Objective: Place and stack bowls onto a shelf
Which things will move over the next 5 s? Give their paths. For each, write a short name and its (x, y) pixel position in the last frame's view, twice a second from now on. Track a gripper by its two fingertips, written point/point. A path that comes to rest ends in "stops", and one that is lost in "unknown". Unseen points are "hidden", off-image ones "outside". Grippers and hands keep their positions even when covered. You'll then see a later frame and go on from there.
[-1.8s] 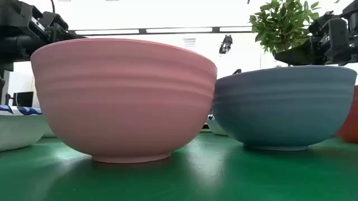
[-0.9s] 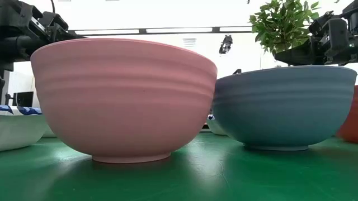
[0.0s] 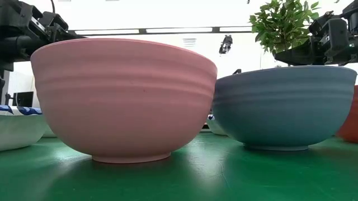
white paper bowl: (73, 125) (73, 125) (73, 125) (73, 125) (73, 125) (73, 125) (73, 125) (73, 125) (72, 125) (76, 111) (98, 45)
robot's left gripper: (96, 46)/(94, 44) (96, 46)/(94, 44) (97, 43)/(96, 41) (90, 10)/(88, 7) (104, 6)/(103, 3) (99, 41)/(101, 38) (71, 84)/(74, 83) (70, 106)/(77, 107) (70, 120)/(75, 123) (69, 114)/(70, 114) (103, 36)/(103, 36)
robot's right gripper: (275, 68)/(275, 68) (275, 68)/(275, 68) (275, 66)/(275, 66) (275, 35)/(275, 35) (259, 30)/(259, 30) (252, 37)/(252, 37) (253, 32)/(253, 32) (254, 35)/(254, 35) stops

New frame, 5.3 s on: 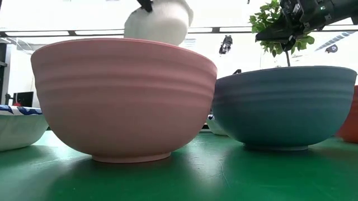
robot's left gripper: (151, 14)/(151, 14) (144, 74)/(144, 74) (140, 91)/(140, 91) (140, 95)/(140, 96) (147, 80)/(148, 81) (154, 52)/(152, 50) (128, 34)/(128, 34) (114, 38)/(115, 37) (115, 36)/(116, 35) stops
robot's right gripper: (255, 38)/(255, 38) (256, 40)/(256, 40) (256, 42)/(256, 42) (257, 43)/(257, 43) (257, 44)/(257, 44) (254, 38)/(254, 38) (208, 19)/(208, 19) (171, 46)/(171, 46) (163, 86)/(163, 86) (164, 110)/(167, 109) (165, 114)/(165, 114)

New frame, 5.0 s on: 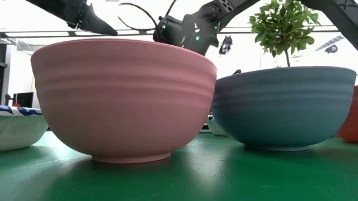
paper bowl with blue-patterned rim: (10, 127) (10, 127) (10, 127) (10, 127) (10, 127) (10, 127) (10, 127) (10, 127) (10, 127) (10, 124) (11, 117)
robot's left gripper: (116, 34)/(117, 33) (116, 32)/(117, 32) (116, 32)/(117, 31) (116, 31)/(117, 31) (117, 30)/(118, 29) (133, 26)/(134, 17) (86, 55)/(83, 44) (22, 53)/(1, 33) outside outside outside
robot's right gripper: (165, 114)/(165, 114) (173, 81)/(173, 81) (194, 88)/(194, 88) (199, 98)/(199, 97) (202, 85)/(205, 85) (210, 41)/(209, 44) (250, 31)/(245, 37) (263, 20)/(256, 26) (264, 18)/(256, 24) stops

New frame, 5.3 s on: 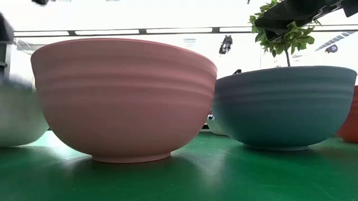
pink bowl: (124, 99) (124, 99) (124, 99) (124, 99) (124, 99) (124, 99) (124, 99) (124, 99) (124, 99) (124, 99) (111, 99)
blue bowl: (284, 107) (284, 107) (284, 107) (284, 107) (284, 107) (284, 107) (284, 107) (284, 107) (284, 107) (284, 107) (274, 95)
paper bowl with blue-patterned rim: (11, 113) (124, 7) (149, 46) hidden hidden hidden hidden hidden hidden hidden hidden
robot's left gripper: outside outside (142, 39)/(142, 39) (140, 71)/(140, 71) (140, 80)/(140, 81) (140, 81)/(141, 82) (149, 64)/(150, 64) (174, 22)/(171, 20) (157, 35)/(154, 34) (133, 30)/(132, 28) (128, 30)/(127, 28)
robot's right gripper: (263, 17)/(256, 23) (263, 16)/(255, 22) (263, 17)/(256, 23) (263, 18)/(255, 24) (262, 18)/(255, 24) (262, 18)/(255, 24) (262, 19)/(255, 25) (247, 32)/(242, 39) (238, 41)/(234, 49) (236, 73)/(230, 77) (225, 104)/(219, 105)

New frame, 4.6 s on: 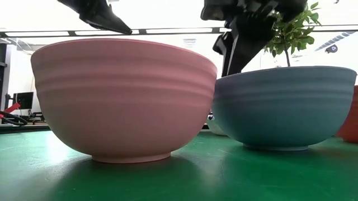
pink bowl: (124, 99) (108, 99) (93, 99) (87, 99) stops
blue bowl: (284, 107) (272, 92) (260, 76) (236, 74) (204, 81) (197, 86) (196, 89) (195, 93) stops
robot's left gripper: (131, 32)/(130, 31) (129, 31)/(127, 29) (132, 26)/(131, 24) (132, 19)/(132, 17) (129, 19)/(129, 18) (129, 20)/(129, 18) (129, 20)/(129, 18) stops
robot's right gripper: (231, 81)/(225, 84) (226, 109)/(220, 110) (236, 98)/(236, 98) (202, 54)/(202, 54) (204, 71)/(204, 71) (200, 79)/(201, 79) (197, 73)/(199, 72) (196, 82)/(196, 82) (199, 72)/(199, 72) (203, 84)/(203, 84) (204, 73)/(204, 73)

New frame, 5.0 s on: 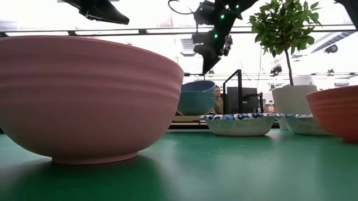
robot's right gripper: (204, 73)/(204, 73) (209, 85)/(209, 85) (192, 71)/(192, 71) (183, 79)/(183, 79) (186, 88)/(186, 88) (182, 84)/(182, 84) (179, 82)/(179, 82) (179, 83)/(179, 83) (183, 86)/(183, 86) (185, 90)/(185, 90) (179, 78)/(179, 78)

